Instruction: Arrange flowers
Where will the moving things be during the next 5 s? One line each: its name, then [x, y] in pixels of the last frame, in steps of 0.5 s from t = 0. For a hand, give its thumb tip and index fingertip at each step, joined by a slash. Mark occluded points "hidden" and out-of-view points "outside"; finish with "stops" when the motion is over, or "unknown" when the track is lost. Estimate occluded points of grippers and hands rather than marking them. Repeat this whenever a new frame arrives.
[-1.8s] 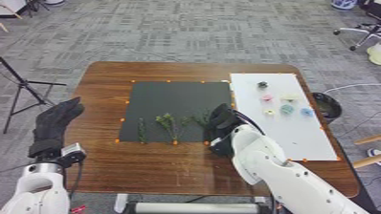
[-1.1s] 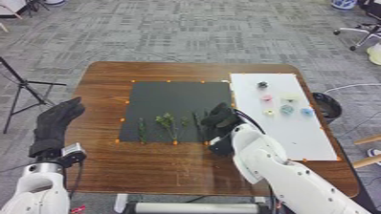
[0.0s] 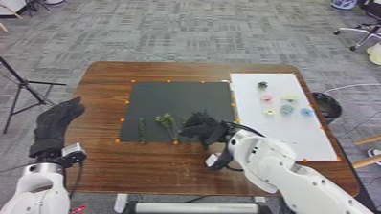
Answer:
white flower: [270, 112] [270, 112] [270, 112] [270, 112] [270, 112] [270, 112] [270, 112] hidden [194, 94] [139, 93] [120, 118]
left robot hand: [84, 108]/[80, 98] [84, 108]/[81, 98] [85, 109]/[81, 99] [85, 108]/[81, 98] [85, 108]/[81, 98] [86, 108]/[82, 99] [85, 109]/[81, 99] [69, 108]/[65, 98] [52, 106]/[46, 97] [53, 104]/[48, 94] [64, 97]/[59, 88]
right robot hand: [179, 132]/[186, 124] [188, 134]/[195, 125] [191, 129]/[197, 122] [199, 102]/[202, 96] [246, 100]/[248, 89] [262, 111]/[263, 101] [266, 118]/[265, 110] [247, 108]/[245, 103] [198, 94]/[195, 89] [142, 92]/[137, 87] [121, 117]/[115, 113]

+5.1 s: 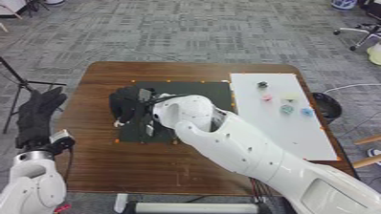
white flower: [120, 122] [127, 125] [128, 125] [130, 126] stops
left robot hand: [65, 96]/[61, 87] [71, 91]/[67, 83] [76, 101]/[72, 92] [78, 104]/[74, 95] [79, 103]/[74, 94] [79, 104]/[75, 94] [78, 107]/[73, 97] [78, 110]/[73, 100] [79, 109]/[75, 100] stops
right robot hand: [121, 121]/[115, 117] [129, 124]/[122, 119] [129, 124]/[123, 119] [132, 126]/[126, 119] [134, 126]/[127, 118] [131, 120]/[123, 111] [169, 79]/[164, 59] [246, 67]/[248, 47] [280, 95]/[284, 81] [282, 112]/[284, 101] [286, 116]/[285, 108]

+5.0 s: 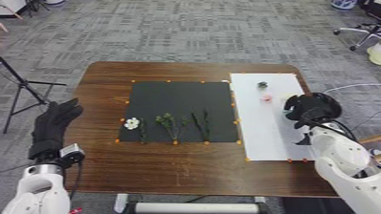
pale teal round flower: [289, 110] hidden hidden [149, 89] [139, 110] [140, 113] [143, 114] [143, 115] [143, 114] [137, 109] [135, 108]
left robot hand: [82, 109]/[77, 99] [76, 107]/[71, 97] [68, 102]/[64, 93] [71, 101]/[68, 92] [78, 99]/[75, 90] [84, 98]/[80, 89] [85, 97]/[81, 89] [87, 100]/[82, 91] [89, 98]/[85, 89] [91, 96]/[87, 87] [92, 95]/[88, 86]
right robot hand: [286, 116]/[285, 108] [277, 110]/[274, 106] [232, 68]/[228, 64] [163, 86]/[158, 80] [139, 110]/[134, 105] [140, 113]/[134, 109] [142, 112]/[137, 108] [140, 115]/[137, 108] [138, 111]/[135, 102] [134, 106]/[131, 100] [133, 105]/[132, 99]

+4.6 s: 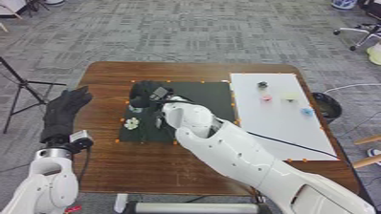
pale teal round flower: [136, 108] [135, 109] [134, 109] [134, 110] [136, 112] [142, 109] stops
left robot hand: [91, 96]/[88, 87] [92, 95]/[88, 86] [93, 94]/[89, 85] [94, 94]/[89, 84] [93, 94]/[89, 85] [93, 94]/[89, 85] [94, 95]/[89, 86] [92, 98]/[88, 89] [84, 107]/[79, 98] stops
right robot hand: [133, 105]/[130, 99] [132, 105]/[132, 98] [132, 105]/[134, 97] [131, 104]/[135, 96] [132, 106]/[136, 98] [132, 108]/[137, 100] [130, 106]/[136, 97] [151, 90]/[156, 81] [247, 74]/[253, 61] [291, 85]/[296, 74] [299, 114]/[304, 107]

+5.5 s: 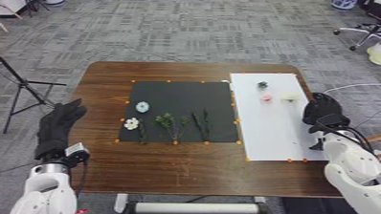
blue flower: hidden [311, 114] [311, 114] [311, 116] [297, 94] [241, 86] [186, 96] [170, 107] [165, 109] [161, 110] [160, 110]
left robot hand: [85, 109]/[81, 99] [88, 108]/[83, 98] [88, 108]/[83, 98] [88, 107]/[83, 98] [87, 107]/[82, 97] [86, 107]/[82, 97] [91, 104]/[88, 96] [97, 101]/[94, 92] stops
right robot hand: [304, 121]/[304, 116] [301, 98]/[299, 95] [312, 111]/[316, 99] [307, 113]/[311, 105] [291, 92]/[295, 86] [236, 84]/[238, 77] [182, 95]/[181, 86] [166, 105]/[165, 97] [160, 107]/[159, 99] [160, 109]/[158, 100] [194, 95]/[193, 82]

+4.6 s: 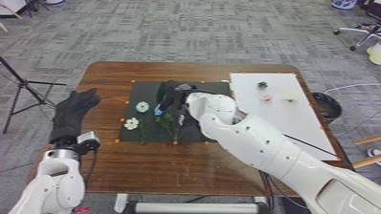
pink flower: [267, 98] [267, 98] [267, 98] [264, 95] [262, 92] [260, 89] [203, 84] [176, 92] [173, 101] [174, 108] [176, 114]
left robot hand: [99, 98]/[96, 89] [97, 101]/[94, 92] [96, 104]/[92, 94] [95, 104]/[92, 94] [95, 104]/[91, 95] [95, 105]/[91, 95] [95, 105]/[92, 96] [96, 105]/[92, 96] [97, 104]/[94, 95] [99, 103]/[96, 94] [101, 102]/[98, 92]
right robot hand: [160, 109]/[158, 100] [202, 91]/[202, 78] [245, 73]/[246, 55] [250, 79]/[252, 66] [256, 86]/[257, 76] [261, 92]/[262, 87] [207, 87]/[206, 81] [179, 93]/[178, 87] [176, 101]/[174, 95] [177, 106]/[175, 99] [178, 111]/[176, 104]

